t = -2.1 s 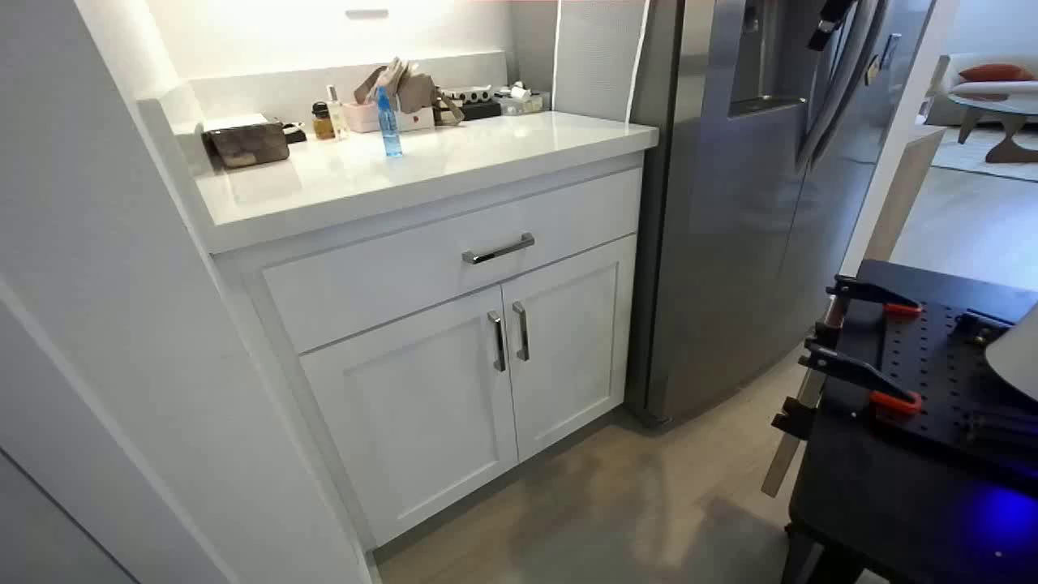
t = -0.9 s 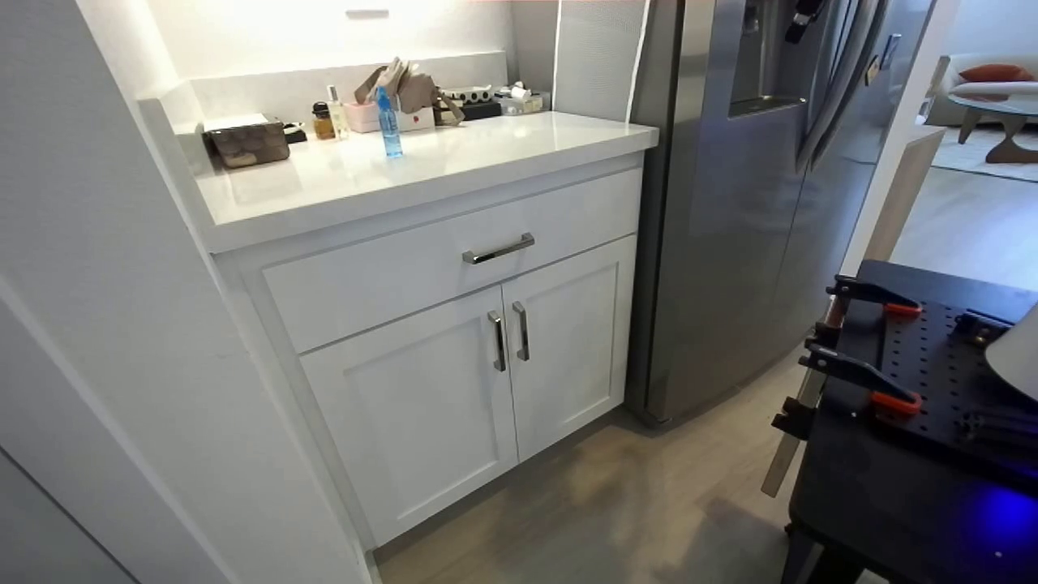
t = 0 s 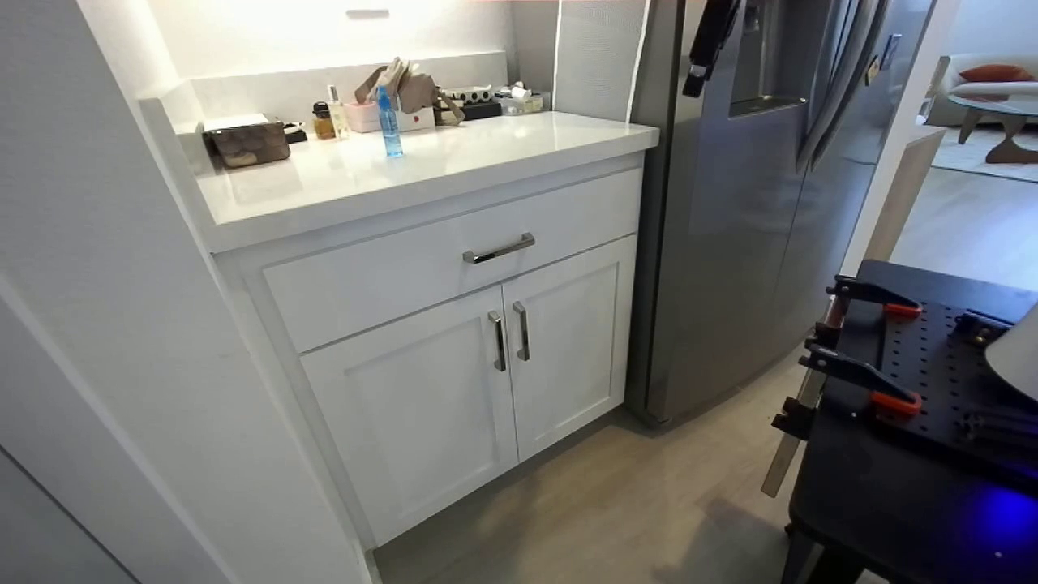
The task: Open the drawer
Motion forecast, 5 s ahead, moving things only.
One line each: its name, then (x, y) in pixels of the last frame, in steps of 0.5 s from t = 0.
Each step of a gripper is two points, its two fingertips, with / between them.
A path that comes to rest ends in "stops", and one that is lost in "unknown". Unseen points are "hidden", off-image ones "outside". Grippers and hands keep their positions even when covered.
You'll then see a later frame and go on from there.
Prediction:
gripper: (699, 80)/(690, 95) (677, 98)/(679, 115) (671, 102)/(657, 115) (642, 141)/(595, 152) (615, 167)/(551, 167) (589, 169)/(527, 154) (588, 169)/(527, 152) (594, 194)/(541, 168) (567, 232)/(522, 205) (541, 244)/(503, 217) (537, 249)/(503, 222)

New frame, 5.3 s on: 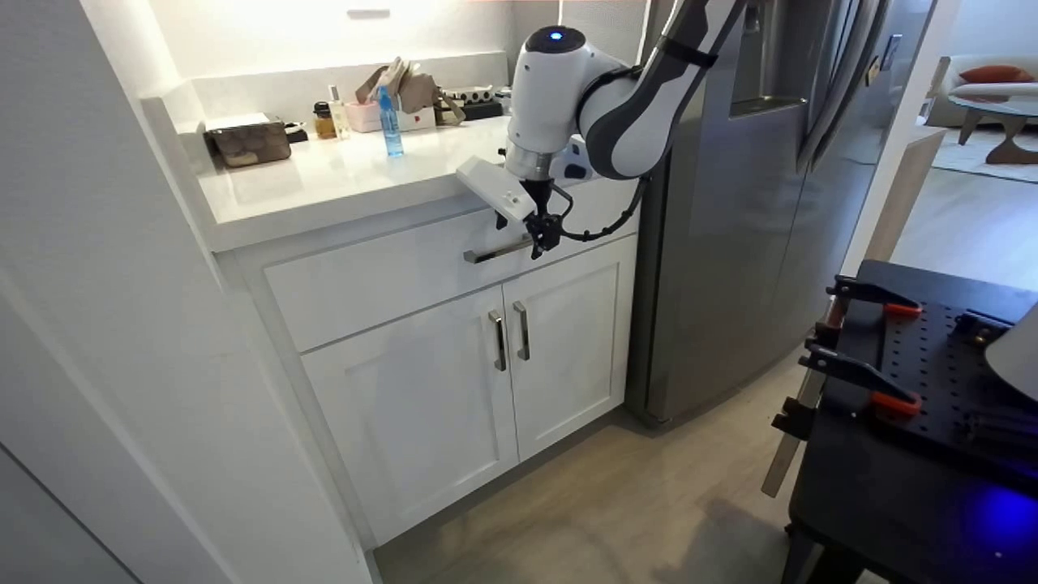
white drawer with metal handle: (474, 255) (474, 255) (474, 255) (474, 255) (474, 255) (474, 255) (476, 257) (487, 268) (505, 286) (517, 298) (521, 302)
gripper: (535, 255)/(502, 228) (531, 269)/(500, 241) (529, 272)/(501, 243) (521, 271)/(502, 252) (507, 257)/(503, 252) (507, 257)/(503, 252) (512, 259)/(507, 254) (532, 273)/(527, 267) (574, 300)/(568, 294) (595, 312)/(588, 306) (602, 316)/(595, 309)

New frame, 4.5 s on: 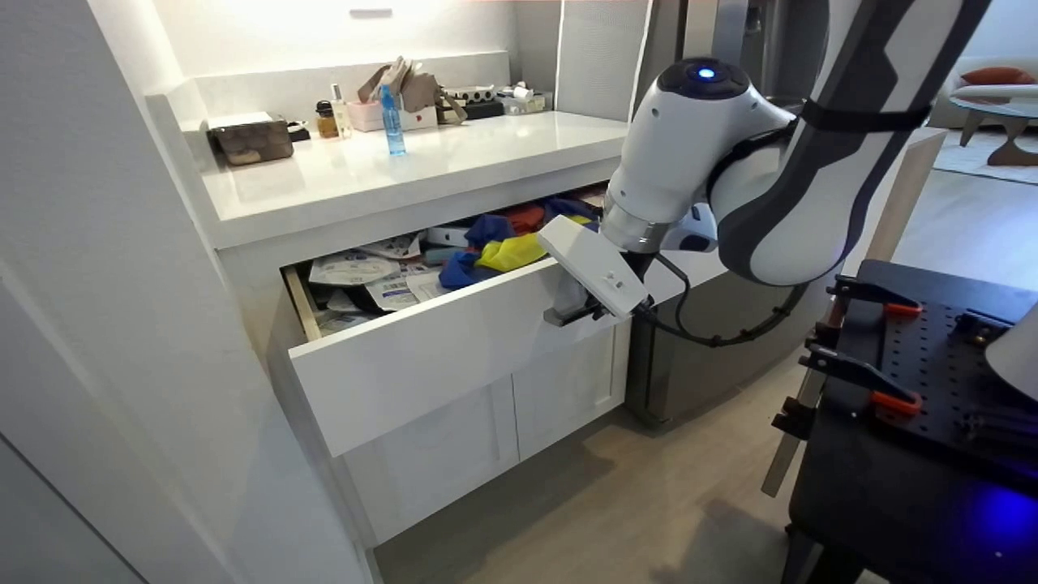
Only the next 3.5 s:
gripper: (596, 313)/(589, 306) (602, 316)/(595, 309) (603, 316)/(596, 309) (628, 305)/(603, 284) (643, 283)/(598, 249) (655, 251)/(602, 223) (642, 192)/(587, 161) (639, 113)/(588, 70)

